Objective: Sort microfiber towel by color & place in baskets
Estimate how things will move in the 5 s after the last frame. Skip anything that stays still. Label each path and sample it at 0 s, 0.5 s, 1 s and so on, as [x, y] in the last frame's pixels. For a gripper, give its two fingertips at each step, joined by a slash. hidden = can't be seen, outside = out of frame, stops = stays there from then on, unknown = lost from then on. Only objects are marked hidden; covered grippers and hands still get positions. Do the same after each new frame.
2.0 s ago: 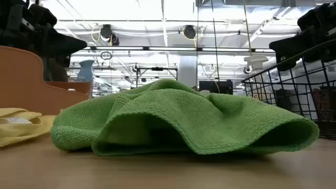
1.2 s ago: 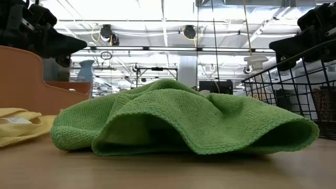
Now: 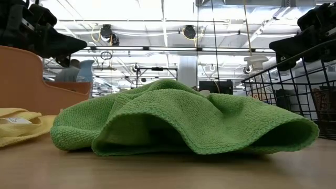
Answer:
robot's left gripper: [85, 44]/[85, 44] [85, 44]/[85, 44] [85, 44]/[85, 44] [85, 44]/[85, 44] [86, 44]/[85, 43] [86, 36]/[85, 35] [77, 6]/[76, 5] outside outside outside outside
robot's right gripper: [270, 46]/[270, 46] [270, 45]/[270, 45] [270, 45]/[270, 45] [270, 45]/[270, 45] [270, 45]/[270, 45] [270, 45]/[270, 45] [270, 45]/[270, 45] [270, 45]/[270, 45] [270, 39]/[270, 39] outside outside

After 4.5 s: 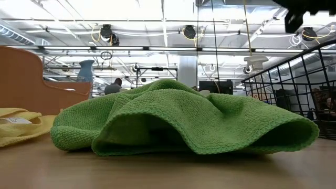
orange plastic caddy: [34, 88] [34, 88] [34, 88] [34, 88] [34, 88] [36, 86] [38, 85] [39, 86] [42, 89] stops
robot's left gripper: outside outside outside [141, 21]/[142, 18] [163, 45]/[165, 43] [177, 73]/[181, 73] [182, 85]/[186, 85] [182, 80]/[186, 80] [163, 56]/[166, 53] [151, 64]/[154, 61] [152, 64]/[155, 60]
robot's right gripper: outside outside [240, 1]/[240, 1] [229, 15]/[229, 15] [224, 31]/[224, 31] [223, 36]/[223, 36] [223, 36]/[223, 36] [220, 44]/[220, 44] [195, 73]/[196, 74] [187, 92]/[189, 91] [184, 104]/[186, 103]

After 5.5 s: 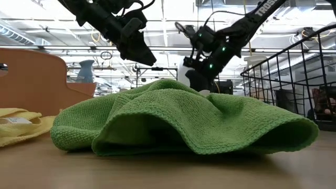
green microfiber towel: hidden [200, 83] [200, 53] [207, 40] [204, 33] [201, 25] [201, 21] [208, 18] [222, 12] [235, 15] [249, 17]
black wire basket: [296, 86] [296, 96] stops
robot's left gripper: [153, 63]/[155, 60] [155, 59]/[159, 56] [170, 32]/[175, 25] [180, 22]/[187, 8] [195, 20]/[198, 15] outside outside outside outside outside outside
robot's right gripper: [184, 97]/[184, 97] [190, 56]/[190, 56] [200, 13]/[200, 13] outside outside outside outside outside outside outside outside

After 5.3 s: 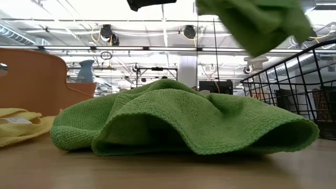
green microfiber towel: [257, 18] [310, 32] [312, 54] [313, 81] [312, 92] [310, 102] [309, 110] stops
robot's left gripper: outside [168, 8]/outside [170, 5]/outside [170, 5]/outside [170, 4]/outside [170, 1]/outside [170, 5]/outside [170, 4]/outside [170, 3]/outside [158, 17]/outside [148, 78]/[147, 72]
robot's right gripper: outside [331, 21]/[331, 21] outside outside outside [333, 110]/[319, 112] [315, 83]/[302, 85] [307, 103]/[306, 103] [303, 102]/[303, 102] [271, 21]/[270, 26] outside

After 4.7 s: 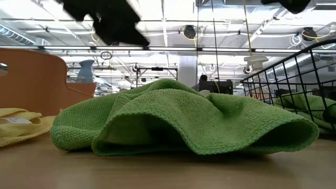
green microfiber towel: [181, 121] [181, 121] [192, 125] [205, 127] [214, 64] [225, 31] [237, 17] [247, 6] [248, 10] [257, 8] [261, 5]
robot's left gripper: [148, 44]/[138, 21] [150, 84]/[151, 78] [154, 129]/[155, 134] [168, 111]/[168, 112] [191, 15]/[191, 14] outside outside outside outside outside outside
robot's right gripper: outside/[264, 1] outside outside outside outside outside outside outside outside outside outside

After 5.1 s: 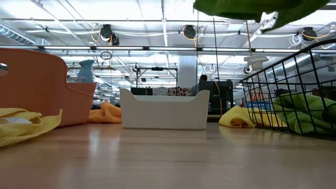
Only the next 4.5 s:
green microfiber towel: [309, 112] [309, 112] [309, 112] [309, 112] [309, 112] [309, 115] [309, 117] stops
green microfiber towel: [261, 4] [246, 13] [246, 21] [286, 9] [297, 15] [300, 45] [303, 76] [304, 90] [304, 97] [303, 103]
robot's right gripper: outside outside outside outside [314, 1]/[313, 1] outside [316, 94]/[312, 96] [312, 83]/[304, 84] [301, 58]/[293, 64] [298, 107]/[298, 106]

